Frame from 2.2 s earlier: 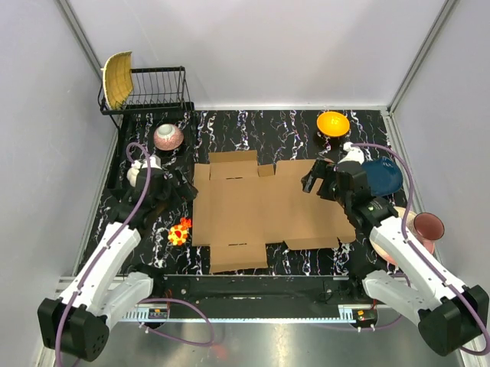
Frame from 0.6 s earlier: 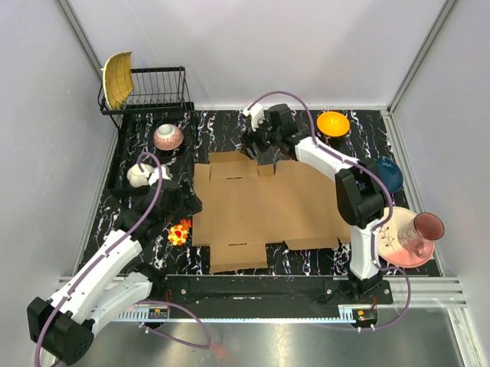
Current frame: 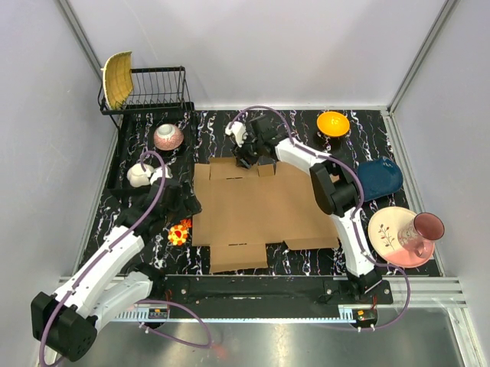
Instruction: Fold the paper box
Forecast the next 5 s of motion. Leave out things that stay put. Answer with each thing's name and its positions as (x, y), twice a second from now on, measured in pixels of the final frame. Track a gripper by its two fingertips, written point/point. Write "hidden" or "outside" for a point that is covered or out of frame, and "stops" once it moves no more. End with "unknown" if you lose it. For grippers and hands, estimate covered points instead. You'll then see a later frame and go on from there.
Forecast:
brown cardboard box blank: (266, 209) (264, 206) (278, 182) (269, 200) (260, 219) (253, 226) (253, 226) (253, 226) (253, 226) (259, 228) (265, 232)
small red-orange toy: (186, 223) hidden (191, 209) (191, 209) (191, 209) (191, 209) (191, 209) (191, 209) (191, 209) (191, 209) hidden
robot's left gripper: (174, 213)/(198, 204) (173, 206)/(197, 197) (167, 192)/(190, 182) (170, 186)/(192, 174) (179, 195)/(200, 183) (184, 197)/(206, 186) (192, 176)/(215, 168) (216, 153)/(235, 150) (222, 152)/(234, 150) (231, 153)/(231, 153) (228, 165)/(228, 165)
robot's right gripper: (238, 165)/(241, 158) (252, 148)/(252, 148) (284, 115)/(284, 115) (324, 122)/(324, 122) (325, 171)/(325, 171) (322, 156)/(339, 165) (281, 174)/(296, 179) (277, 172)/(290, 176) (276, 173)/(290, 176) (277, 173)/(291, 176) (283, 169)/(296, 171)

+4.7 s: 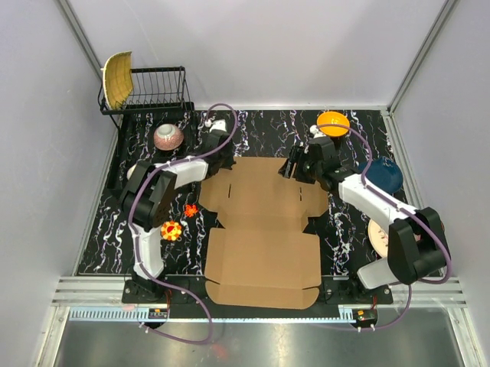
brown cardboard box blank: (264, 230) (266, 234) (272, 248) (273, 247) (275, 252) (274, 252) (272, 250) (264, 249) (257, 256) (255, 262) (256, 264)
robot's left gripper: (231, 158)/(231, 158) (228, 160)/(228, 160) (233, 175)/(233, 175) (237, 170)/(237, 170) (238, 174)/(238, 174) (238, 174)/(238, 174) (237, 175)/(237, 175) (223, 165)/(236, 169) (203, 145)/(226, 146) (198, 163)/(221, 163) (220, 187)/(234, 187)
robot's right gripper: (280, 172)/(294, 175) (283, 167)/(297, 170) (268, 155)/(283, 148) (260, 171)/(269, 161) (258, 170)/(265, 159) (254, 173)/(260, 162) (255, 177)/(256, 175) (260, 171)/(261, 170) (267, 178)/(267, 178) (265, 186)/(268, 182) (263, 187)/(266, 183)

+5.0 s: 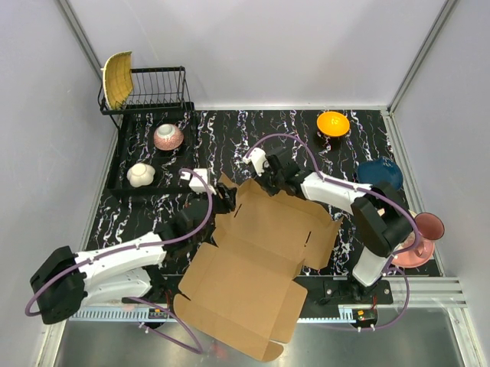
brown cardboard box blank: (256, 265) (259, 279) (259, 280) (263, 279) (267, 277) (267, 275) (267, 275) (264, 273) (254, 263) (250, 254) (250, 253)
robot's left gripper: (221, 187)/(235, 187) (234, 209)/(244, 208) (247, 229)/(256, 230) (257, 240)/(264, 242) (261, 238)/(267, 239) (258, 238)/(265, 239) (258, 238)/(264, 239) (257, 236)/(264, 237) (239, 212)/(255, 215) (201, 188)/(223, 185) (202, 183)/(223, 178)
robot's right gripper: (263, 187)/(266, 183) (264, 199)/(269, 194) (266, 200)/(271, 196) (264, 202)/(272, 194) (268, 195)/(282, 183) (265, 194)/(276, 187) (266, 204)/(273, 200) (272, 203)/(273, 203) (278, 199)/(278, 199) (280, 183)/(280, 183) (275, 177)/(275, 177)

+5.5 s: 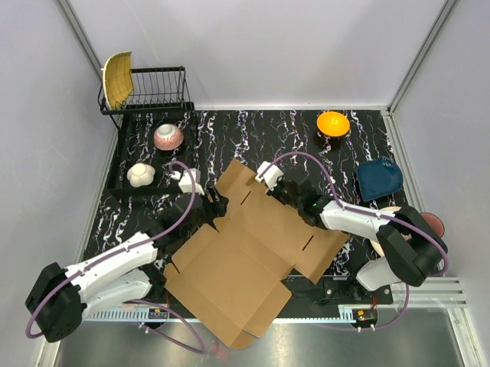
brown cardboard box blank: (250, 253) (251, 250) (254, 244) (255, 236) (259, 236) (266, 228) (267, 232) (267, 232) (267, 232) (267, 233) (258, 239)
robot's left gripper: (209, 200)/(226, 198) (221, 221)/(224, 221) (210, 193)/(232, 192) (203, 167)/(226, 167) (199, 171)/(219, 169) (195, 172)/(214, 168) (204, 179)/(221, 177) (214, 177)/(231, 178) (221, 177)/(229, 179) (226, 183)/(226, 183) (225, 183)/(225, 183)
robot's right gripper: (275, 185)/(275, 185) (276, 187)/(276, 187) (277, 185)/(277, 185) (273, 168)/(273, 168) (278, 164)/(278, 164) (269, 168)/(269, 168) (270, 173)/(270, 173) stops

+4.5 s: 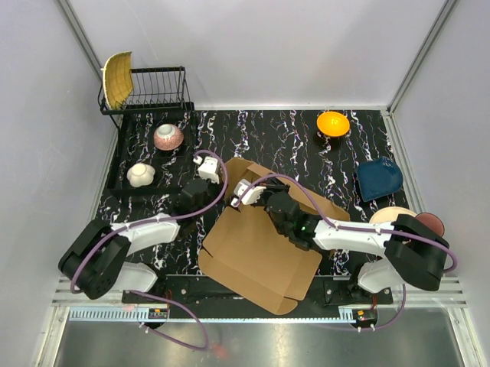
brown cardboard box blank: (267, 233) (258, 239) (263, 238) (269, 239) (270, 240) (276, 242) stops
robot's left gripper: (226, 183)/(226, 183) (225, 183)/(225, 183) (233, 190)/(233, 190) (237, 193)/(237, 193) (241, 193)/(241, 193) (252, 199)/(252, 199) (260, 202)/(262, 202) (259, 201)/(267, 204) (235, 196)/(247, 199) (238, 195)/(260, 203) (246, 192)/(267, 201)
robot's right gripper: (270, 174)/(270, 174) (272, 174)/(272, 174) (275, 172)/(275, 172) (276, 176)/(276, 176) (278, 181)/(278, 181) (287, 182)/(287, 182) (290, 185)/(290, 185) (287, 186)/(287, 186) stops

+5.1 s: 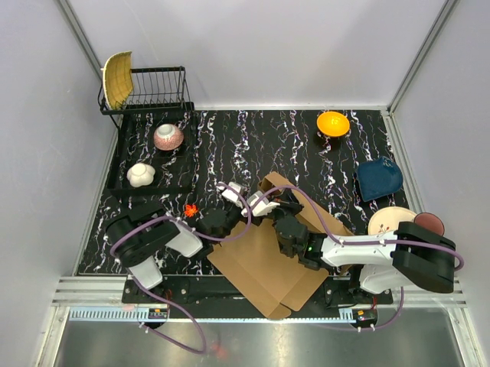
brown cardboard box blank: (279, 244) (279, 244) (279, 244) (278, 244) (278, 244) (278, 243) (279, 239) (287, 231) (287, 231) (286, 233) (283, 235)
robot's left gripper: (248, 192)/(267, 201) (254, 193)/(270, 203) (263, 196)/(265, 197) (260, 185)/(275, 196) (268, 185)/(273, 189) (268, 185)/(271, 187) (266, 180)/(268, 182) (263, 175)/(265, 176) (260, 174)/(262, 175) (259, 178)/(260, 179) (255, 181)/(257, 182)
robot's right gripper: (286, 186)/(286, 186) (285, 186)/(285, 186) (285, 186)/(285, 186) (285, 186)/(285, 186) (285, 186)/(285, 186) (285, 186)/(285, 186) (271, 196)/(285, 183) (271, 196)/(288, 180) (273, 190)/(296, 175) (269, 185)/(293, 171) (273, 164)/(284, 160)

